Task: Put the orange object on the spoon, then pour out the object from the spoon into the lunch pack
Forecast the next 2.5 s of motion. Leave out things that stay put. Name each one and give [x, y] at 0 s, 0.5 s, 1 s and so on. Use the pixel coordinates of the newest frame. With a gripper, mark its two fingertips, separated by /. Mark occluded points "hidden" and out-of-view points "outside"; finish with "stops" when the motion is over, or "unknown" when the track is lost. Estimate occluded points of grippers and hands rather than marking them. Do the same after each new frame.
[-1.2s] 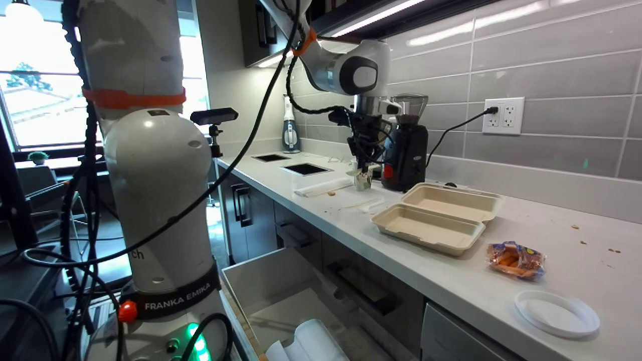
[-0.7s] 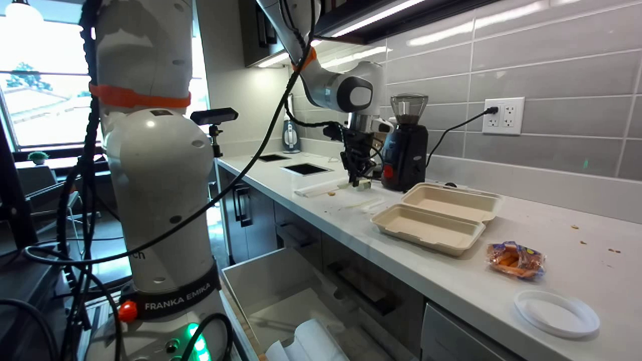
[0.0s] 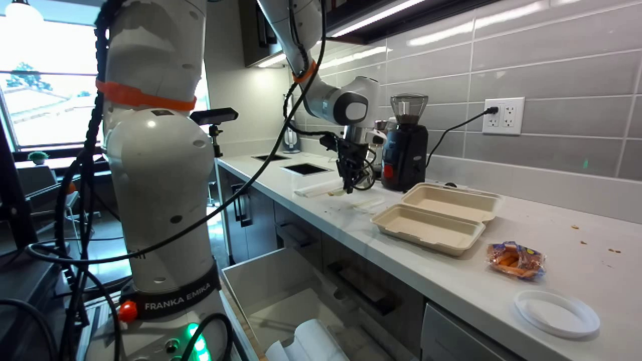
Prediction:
gripper: [349, 193]/[347, 191] [351, 196]/[346, 193] [360, 197]/[345, 188] [372, 186]/[353, 176] [372, 171]/[350, 164] [370, 170]/[349, 163]

